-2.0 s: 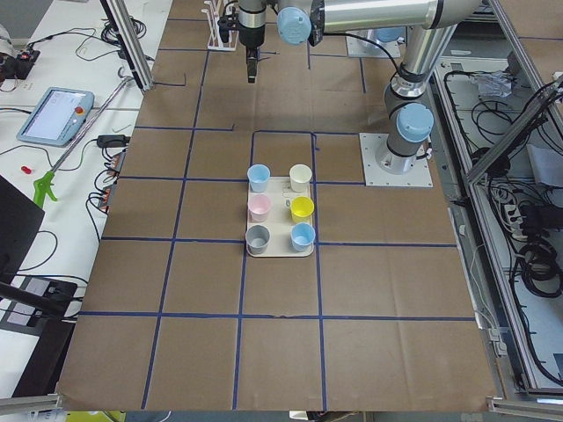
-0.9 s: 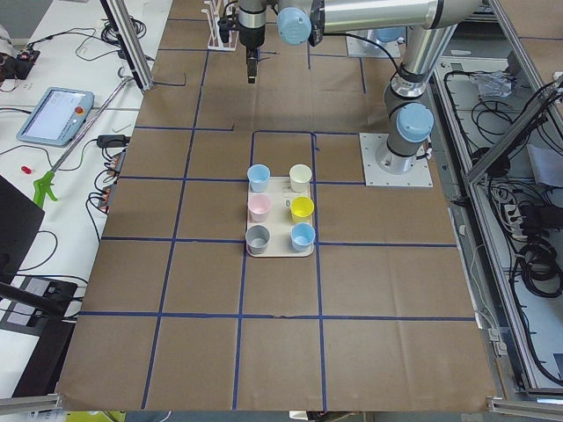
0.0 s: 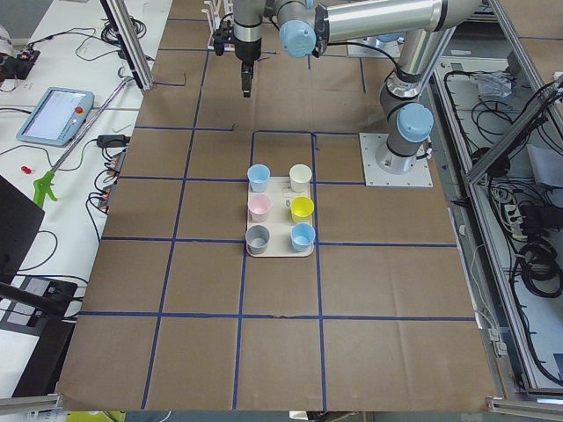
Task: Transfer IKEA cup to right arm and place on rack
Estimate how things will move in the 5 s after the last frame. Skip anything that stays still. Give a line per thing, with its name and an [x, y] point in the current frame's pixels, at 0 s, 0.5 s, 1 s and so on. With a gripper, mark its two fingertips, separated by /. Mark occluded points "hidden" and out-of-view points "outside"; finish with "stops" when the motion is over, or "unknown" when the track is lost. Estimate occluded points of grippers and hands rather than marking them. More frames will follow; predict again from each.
light blue cup: [259, 178] [259, 178] [259, 178] [259, 178] [259, 178] [259, 178] [259, 178] [256, 178] [246, 165] [233, 148] [223, 109]
robot's left gripper: [248, 95]/[249, 77] [248, 126]/[250, 107] [251, 143]/[252, 122] [253, 157]/[253, 138] [257, 167]/[258, 148] [258, 173]/[259, 154] [258, 174]/[259, 161] [257, 169]/[258, 168] [249, 159]/[249, 158] [235, 136]/[235, 135] [216, 91]/[216, 90]
robot's right gripper: outside outside outside [256, 9]/[255, 2] [250, 10]/[251, 11] [248, 7]/[256, 19] [252, 4]/[261, 21] outside/[259, 16] outside/[259, 15] outside/[259, 16] outside/[258, 19]

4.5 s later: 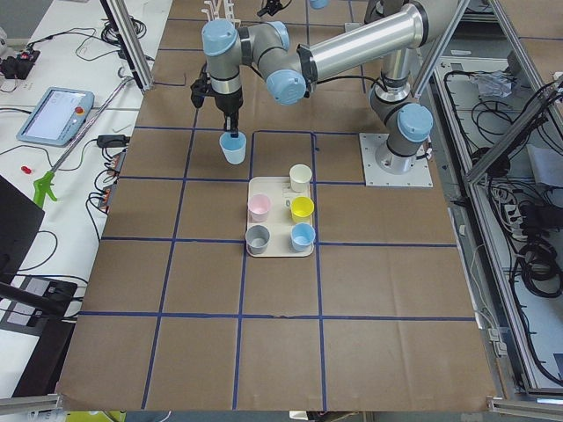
light blue cup: [233, 148] [223, 109] [212, 70] [201, 32] [216, 28] [231, 23] [245, 19] stops
robot's left gripper: [235, 135]/[235, 135] [216, 90]/[216, 90] [203, 44]/[203, 43] [209, 25]/[209, 25] [229, 24]/[229, 23] [247, 14]/[248, 14] [255, 15]/[256, 14] stops
robot's right gripper: outside/[259, 16] outside/[258, 19] outside/[257, 19] outside/[258, 18] outside/[257, 18] outside/[258, 18] [248, 2]/[257, 22] [246, 3]/[256, 23] [244, 4]/[255, 25] [241, 9]/[253, 29] [237, 11]/[249, 31]

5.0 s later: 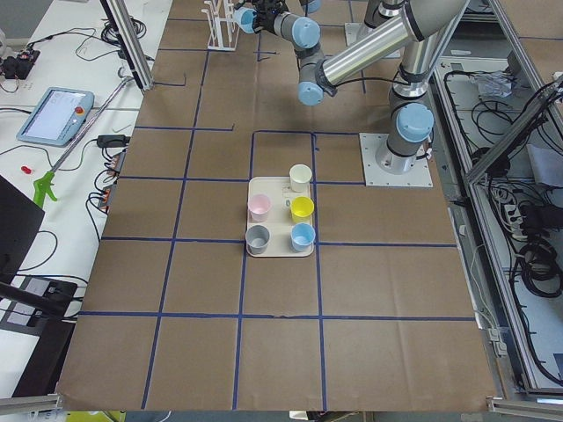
robot's left gripper: [255, 14]/[256, 14] [255, 14]/[256, 13] [255, 14]/[256, 13] [251, 16]/[257, 11] [247, 20]/[261, 7] [243, 33]/[258, 16] [228, 60]/[237, 37] [226, 68]/[228, 44] [251, 68]/[251, 48] [266, 78]/[267, 62] [289, 107]/[290, 91]
robot's right gripper: [237, 11]/[249, 31] [236, 11]/[248, 32] [236, 14]/[246, 30] [236, 14]/[245, 29] [236, 14]/[245, 29] [231, 9]/[240, 25] outside/[229, 11] outside outside outside outside

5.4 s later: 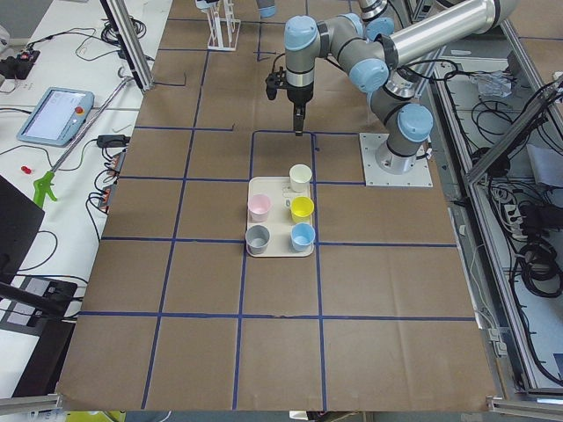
light blue cup: [202, 2] [203, 4] [203, 6] [203, 9] [206, 17] [207, 18] [207, 18] hidden hidden hidden hidden
cream cup: [300, 178] [300, 178] [300, 178] [300, 178] [300, 179] [297, 176] [283, 163] [248, 127] [213, 91] [206, 66] [219, 47]
robot's left gripper: [299, 135]/[301, 116] [300, 155]/[302, 135] [298, 169]/[300, 149] [299, 183]/[300, 163] [300, 181]/[300, 166] [299, 173]/[299, 172] [290, 155]/[290, 154] [261, 126]/[261, 125] [216, 83]/[216, 82] [196, 45]/[196, 44] [211, 26]/[211, 25]
robot's right gripper: outside [197, 2]/outside [196, 4]/outside [197, 6]/outside [197, 5]/outside outside outside outside outside outside/[247, 4] outside/[250, 8]

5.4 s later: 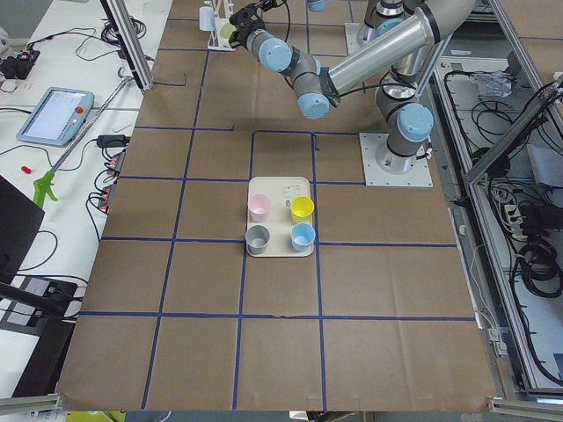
cream cup: [230, 33] [242, 29] [249, 27] stops
robot's left gripper: [239, 27]/[239, 27] [257, 25]/[258, 24] stops
robot's right gripper: outside/[251, 9] outside/[252, 13] [248, 3]/[259, 25] [250, 12]/[262, 32] [248, 12]/[261, 33] [244, 11]/[257, 32] [238, 14]/[252, 35] [237, 15]/[251, 36] [239, 17]/[253, 38] [239, 20]/[252, 38] [240, 22]/[250, 37]

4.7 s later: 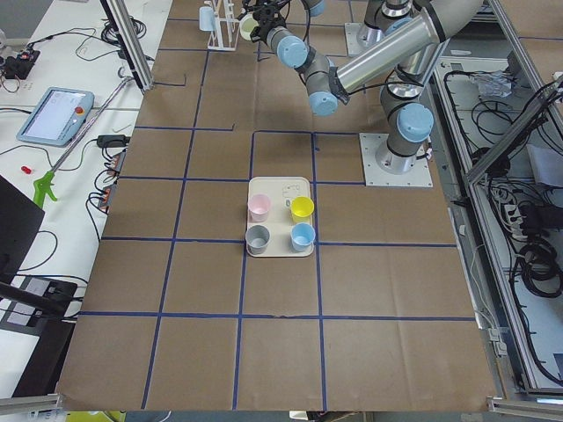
robot's left gripper: [260, 23]/[261, 23] [255, 25]/[263, 21] [247, 32]/[267, 17] [232, 48]/[250, 29] [216, 61]/[226, 37] [230, 66]/[231, 43] [261, 75]/[259, 57] [265, 78]/[263, 59] stops
robot's right gripper: [240, 22]/[250, 37] [240, 22]/[250, 37] [240, 23]/[250, 37] [232, 17]/[242, 31] [218, 2]/[226, 15] outside outside outside outside outside outside

